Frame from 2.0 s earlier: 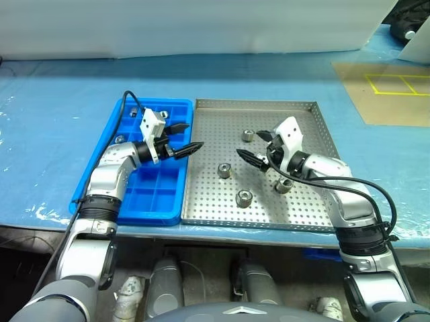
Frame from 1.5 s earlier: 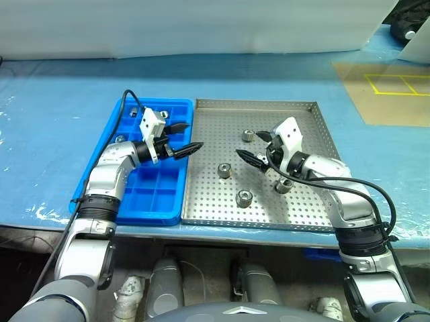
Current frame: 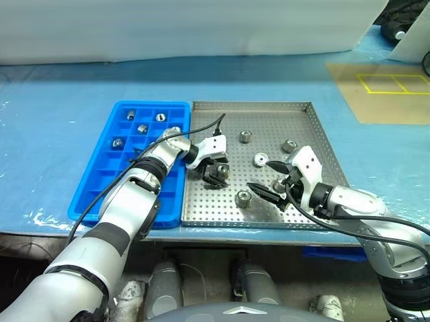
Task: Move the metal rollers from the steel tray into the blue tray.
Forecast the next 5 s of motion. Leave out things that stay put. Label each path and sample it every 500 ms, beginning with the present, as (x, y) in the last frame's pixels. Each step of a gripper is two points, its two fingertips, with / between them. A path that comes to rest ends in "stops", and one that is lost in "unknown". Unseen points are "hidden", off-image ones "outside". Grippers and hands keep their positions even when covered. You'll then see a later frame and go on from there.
metal roller: (223, 172) (225, 169) (228, 143) (165, 151) (122, 157) (122, 162) (119, 172) (114, 175) (101, 183) (97, 187) (99, 187)
metal roller: (243, 199) (244, 201) (243, 201) (250, 202) (255, 204) (254, 203) (253, 202) (252, 201) (243, 200) (241, 199) (238, 201)
metal roller: (281, 184) (282, 187) hidden hidden (295, 193) (294, 192) (294, 191) (292, 190) (282, 186) (278, 184) (277, 185)
metal roller: (261, 160) (261, 161) (261, 160) (270, 162) (276, 164) hidden hidden hidden (262, 160) (257, 158) (257, 160)
metal roller: (245, 137) (246, 138) (245, 137) (255, 138) (263, 139) (262, 139) (261, 139) (259, 138) (246, 137) (242, 136) (242, 138)
left gripper: (229, 162)/(228, 186) (230, 165)/(230, 178) (234, 138)/(236, 152) (171, 146)/(175, 159) (126, 150)/(133, 164) (127, 150)/(136, 167) (128, 149)/(137, 167) (195, 136)/(203, 154) (240, 161)/(240, 181) (250, 188)/(243, 208) (251, 194)/(245, 215)
right gripper: (265, 163)/(247, 183) (268, 162)/(249, 182) (261, 158)/(243, 179) (226, 144)/(215, 169) (203, 138)/(197, 165) (206, 142)/(200, 169) (208, 144)/(202, 171) (240, 144)/(228, 169) (284, 153)/(265, 174) (294, 164)/(272, 184) (296, 164)/(274, 184)

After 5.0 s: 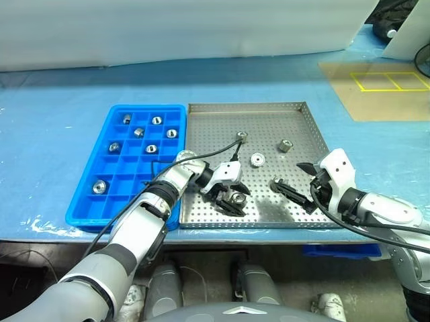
metal roller: (99, 187) (98, 188) (106, 182) (117, 175) (119, 172) (122, 172) hidden hidden (99, 185) (91, 192) (90, 193)
metal roller: (238, 201) (236, 182) (198, 161) (154, 148) (143, 148) (143, 156) hidden hidden (122, 166) (114, 172) (114, 173)
metal roller: (277, 185) (277, 184) (284, 188) (294, 192) (297, 193) (297, 192) (292, 190) (283, 185) (275, 182) (265, 176) (265, 176)
metal roller: (242, 138) (241, 137) (250, 138) (261, 139) (265, 139) hidden (257, 139) (246, 137) (236, 135) (228, 135) (228, 135)
metal roller: (285, 146) (284, 145) hidden hidden hidden hidden hidden hidden (280, 143) (270, 140) (270, 140)
left gripper: (251, 194)/(245, 215) (247, 179)/(246, 193) (207, 156)/(210, 169) (162, 142)/(168, 155) (148, 139)/(157, 151) (171, 132)/(182, 148) (216, 134)/(226, 151) (250, 152)/(257, 170) (275, 165)/(280, 185) (267, 165)/(275, 184) (268, 171)/(273, 187)
right gripper: (296, 164)/(274, 184) (288, 157)/(266, 177) (256, 148)/(241, 171) (223, 141)/(214, 167) (214, 140)/(206, 166) (227, 137)/(217, 162) (253, 138)/(239, 161) (284, 149)/(263, 168) (308, 157)/(282, 174) stops

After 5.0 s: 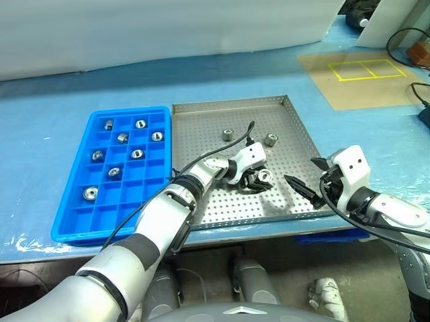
metal roller: (90, 193) (92, 193) (97, 188) hidden (122, 172) (122, 171) (122, 170) (123, 170) hidden hidden hidden
metal roller: (114, 173) (115, 173) hidden hidden (145, 156) (145, 156) (146, 156) (146, 156) hidden hidden hidden
metal roller: (265, 176) (268, 171) (232, 155) (189, 144) (153, 145) (126, 177) (125, 191) (134, 199) (130, 199) (125, 201) (124, 202)
metal roller: hidden hidden (255, 158) (265, 161) (274, 164) (275, 164) (275, 164) hidden hidden (268, 162) (266, 161)
metal roller: (228, 135) (229, 135) (236, 135) (243, 135) hidden (261, 138) (261, 138) (261, 138) (257, 138) (252, 137) (251, 137)
metal roller: (270, 140) (272, 140) hidden hidden hidden hidden hidden hidden (306, 151) hidden (296, 148)
left gripper: (268, 171)/(273, 187) (271, 164)/(278, 180) (236, 148)/(242, 164) (192, 137)/(198, 152) (156, 138)/(163, 152) (130, 169)/(136, 184) (127, 177)/(134, 195) (140, 159)/(150, 184) (183, 144)/(193, 168) (192, 145)/(200, 169) (190, 149)/(197, 173)
right gripper: (310, 159)/(284, 176) (302, 155)/(276, 171) (273, 140)/(252, 160) (230, 130)/(218, 155) (201, 136)/(196, 164) (201, 139)/(197, 167) (200, 141)/(196, 169) (210, 142)/(205, 169) (248, 147)/(236, 166) (262, 149)/(247, 165) (264, 154)/(251, 165)

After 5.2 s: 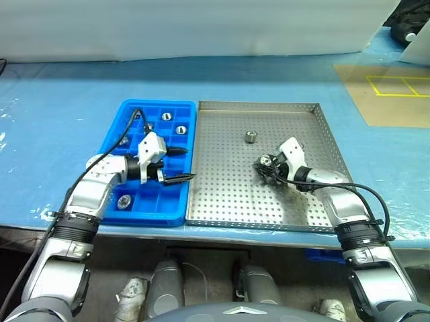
metal roller: hidden (117, 173) (117, 173) (118, 173) (115, 174) (112, 175) (111, 176) (110, 176) (120, 170) (130, 164) hidden
metal roller: hidden (142, 158) (142, 157) (142, 157) hidden hidden hidden hidden hidden (153, 151) (150, 152)
metal roller: (124, 202) (127, 200) (128, 199) (130, 199) (126, 201) (123, 202) (122, 202) (122, 203) (131, 197) (138, 192) (137, 192)
metal roller: (265, 161) (210, 145) (183, 149) (177, 158) (175, 163) (172, 164) (171, 163) (171, 163) (180, 161) (188, 159) (186, 159)
metal roller: (251, 137) (255, 137) (256, 138) (257, 138) (254, 137) (248, 137) (241, 138) (225, 135) (197, 165) (173, 192) (175, 193)
metal roller: (296, 148) (301, 149) (302, 150) (303, 150) hidden hidden hidden hidden hidden (314, 156) hidden
left gripper: (189, 150)/(196, 174) (150, 136)/(162, 160) (139, 134)/(152, 157) (143, 135)/(156, 158) (158, 135)/(169, 159) (165, 137)/(176, 160) (166, 138)/(176, 161) (162, 140)/(171, 162) (148, 166)/(158, 193) (138, 187)/(148, 216) (167, 159)/(176, 186)
right gripper: (265, 156)/(253, 165) (207, 139)/(199, 152) (178, 143)/(172, 157) (182, 134)/(173, 151) (230, 119)/(214, 132) (253, 120)/(235, 128) (245, 127)/(232, 136) (224, 130)/(216, 140) (195, 160)/(191, 175) (171, 184)/(169, 205) (203, 151)/(197, 173)

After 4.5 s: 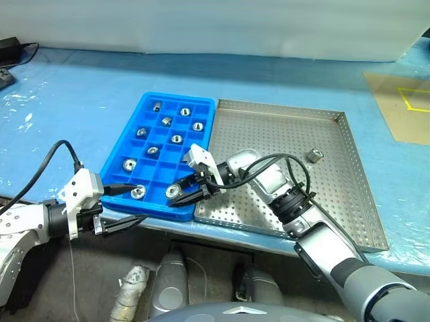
metal roller: (130, 164) hidden hidden (107, 177) hidden hidden (109, 176) (122, 168) (128, 165) (124, 167) (119, 170)
metal roller: (138, 192) (137, 192) (136, 192) hidden hidden hidden (121, 203) (131, 196) (137, 192) (134, 194) (129, 197)
metal roller: (188, 159) (186, 159) (185, 159) hidden hidden hidden (170, 163) hidden hidden (183, 159) (178, 160)
metal roller: (173, 192) (175, 193) (172, 197) (164, 200) (164, 200) (165, 200) (166, 200) (175, 196) (180, 194) (177, 194) (173, 196)
metal roller: (314, 156) hidden hidden (289, 146) (287, 145) (270, 140) (210, 131) (174, 151) (161, 168) (162, 178) (158, 179)
left gripper: (138, 187)/(148, 216) (167, 159)/(176, 186) (208, 138)/(215, 164) (234, 138)/(239, 165) (230, 144)/(234, 170) (209, 143)/(214, 168) (163, 132)/(172, 157) (128, 139)/(142, 164) (118, 143)/(134, 167) (146, 133)/(160, 156) (172, 124)/(185, 144)
right gripper: (171, 184)/(169, 205) (203, 151)/(197, 173) (254, 128)/(240, 144) (288, 133)/(272, 142) (289, 140)/(277, 145) (268, 134)/(257, 141) (202, 126)/(196, 139) (165, 146)/(161, 161) (156, 149)/(152, 166) (196, 131)/(188, 150) (243, 125)/(230, 140)

